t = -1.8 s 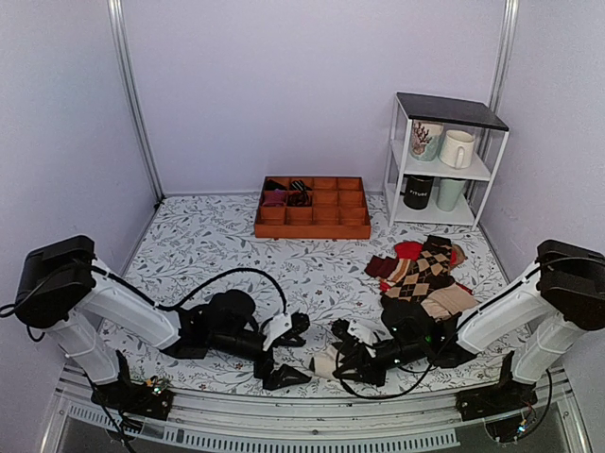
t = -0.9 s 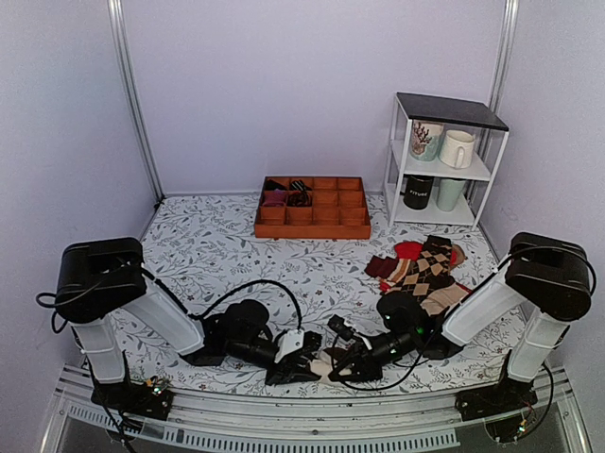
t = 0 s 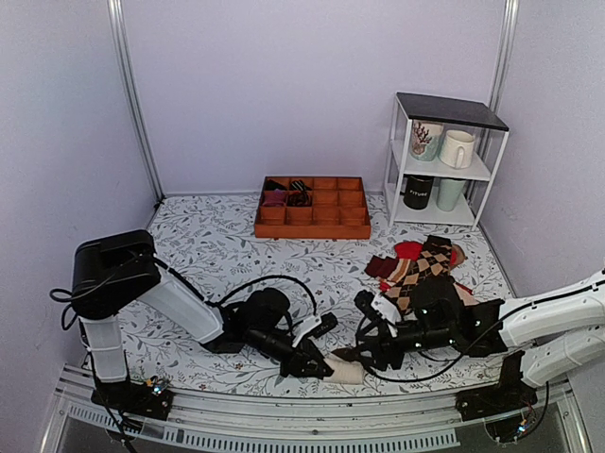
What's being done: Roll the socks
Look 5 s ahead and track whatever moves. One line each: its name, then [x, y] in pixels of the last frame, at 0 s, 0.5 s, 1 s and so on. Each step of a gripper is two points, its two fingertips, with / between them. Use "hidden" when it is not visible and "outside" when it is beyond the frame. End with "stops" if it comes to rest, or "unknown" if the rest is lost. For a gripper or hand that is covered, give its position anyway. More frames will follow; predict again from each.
cream and brown sock roll: [343, 368] [340, 368] [335, 367] [331, 368] [329, 369] [329, 369] [335, 371] [351, 365] [350, 363] [349, 363] [340, 368]
robot's left gripper: [328, 371]/[328, 373] [328, 371]/[329, 374] [326, 367]/[327, 374] [302, 345]/[304, 381] [314, 349]/[313, 374] [319, 359]/[318, 382] [325, 369]/[324, 372] [337, 362]/[338, 365] [338, 363]/[338, 365] [338, 363]/[338, 366] [326, 358]/[327, 363]
robot's right gripper: [347, 356]/[355, 339] [347, 382]/[353, 359] [343, 379]/[344, 374] [337, 379]/[338, 375] [334, 379]/[335, 377] [335, 379]/[335, 377] [338, 380]/[339, 377] [355, 351]/[363, 336] [354, 377]/[359, 355] [349, 372]/[352, 360] [339, 373]/[341, 367]

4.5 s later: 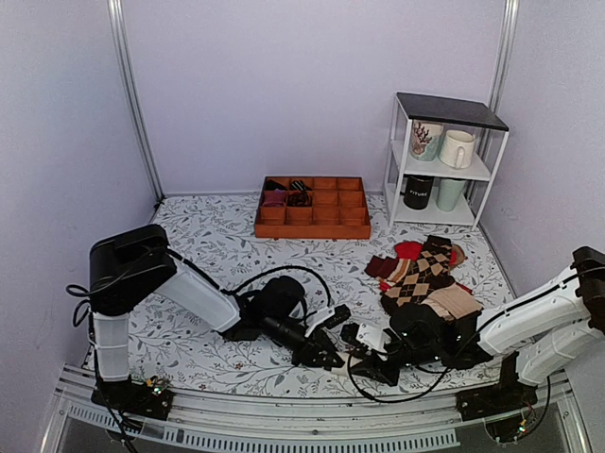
cream and brown sock roll: [349, 363] [339, 369] [330, 373] [330, 375] [335, 377] [344, 375] [344, 375] [344, 375] [344, 376] [341, 350] [339, 310]
robot's left gripper: [338, 363]/[338, 366] [323, 357]/[325, 364] [310, 358]/[310, 375] [316, 359]/[315, 381] [324, 369]/[324, 372] [330, 368]/[330, 371] [329, 368]/[329, 371] [329, 368]/[329, 371] [329, 368]/[330, 371] [327, 364]/[328, 371] [271, 294]/[291, 328]
robot's right gripper: [349, 372]/[352, 361] [338, 373]/[340, 368] [332, 378]/[334, 375] [331, 378]/[333, 376] [335, 379]/[337, 376] [338, 367]/[359, 349] [346, 365]/[363, 352] [341, 375]/[359, 364] [337, 382]/[349, 375] [340, 382]/[342, 382] [338, 307]/[341, 306]

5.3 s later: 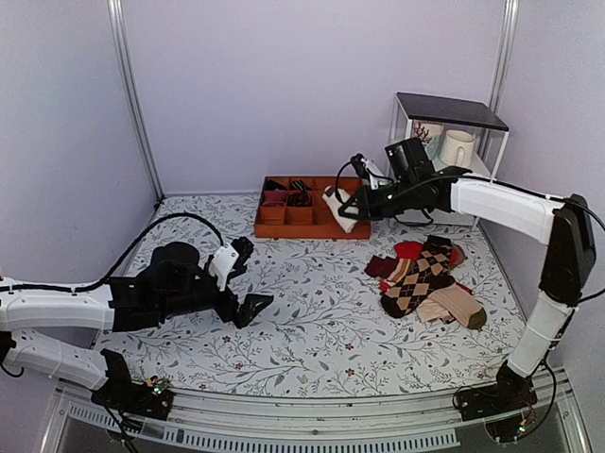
cream and brown sock roll: [340, 209] [334, 206] [323, 206] [321, 211] [327, 224] [332, 238] [302, 243] [280, 242] [277, 233] [273, 241] [277, 251]
orange divided tray: [312, 208] [312, 208] [312, 208] [312, 208] [317, 217] [322, 234] [322, 235] [322, 235] [321, 235] [322, 235] [326, 239]
purple rolled sock: [274, 198] [274, 198] [274, 198] [274, 198] [278, 206] [279, 224] [279, 225] [279, 225] [278, 225] [278, 225] [278, 232]
robot's left gripper: [245, 268]/[271, 298] [230, 255]/[260, 278] [191, 248]/[224, 256] [195, 254]/[226, 262] [193, 253]/[224, 262] [194, 253]/[224, 261] [195, 254]/[226, 262] [196, 253]/[226, 261] stops
robot's right gripper: [341, 212]/[345, 212] [339, 202]/[342, 200] [324, 209]/[326, 207] [322, 217]/[324, 215] [328, 232]/[331, 230] [333, 245]/[336, 243] [287, 215]/[291, 213] [279, 246]/[283, 245] [277, 236]/[281, 235] [275, 249]/[279, 247] [283, 262]/[287, 260]

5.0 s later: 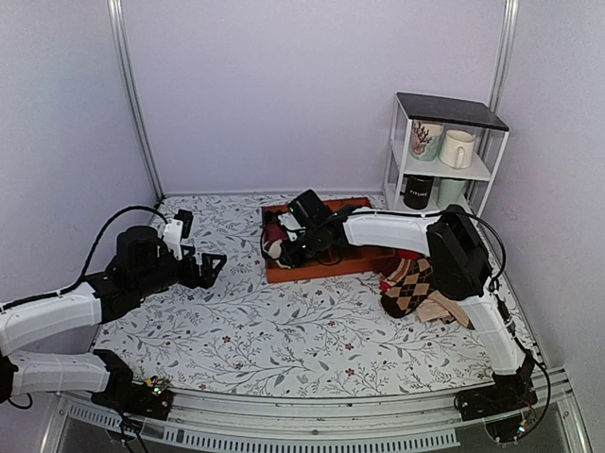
cream and brown sock roll: [277, 252] [279, 257] [280, 259] [284, 262] [294, 266] [303, 268] stops
purple rolled sock: [278, 233] [279, 236] [279, 237] [280, 238] [283, 242] [287, 243] stops
robot's right gripper: [285, 263]/[289, 262] [289, 269]/[293, 268] [288, 273]/[292, 272] [291, 272]/[295, 271] [291, 277]/[303, 272] [296, 275]/[313, 268] [301, 272]/[319, 265] [300, 257]/[317, 250] [298, 258]/[311, 252] [303, 261]/[305, 260] [300, 267]/[301, 266]

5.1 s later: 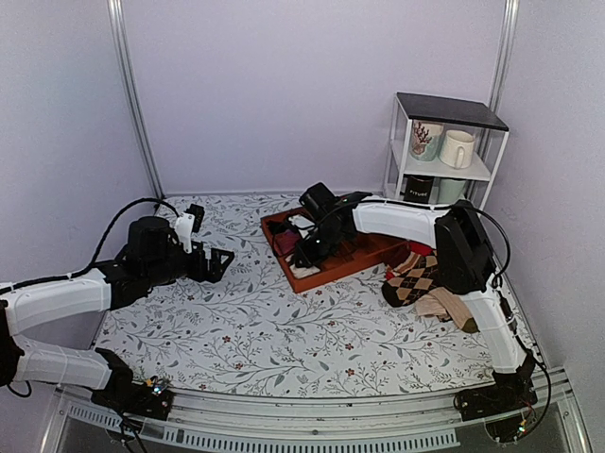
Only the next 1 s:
robot's right gripper: [300, 267]/[302, 267] [296, 266]/[310, 260] [307, 224]/[335, 215]

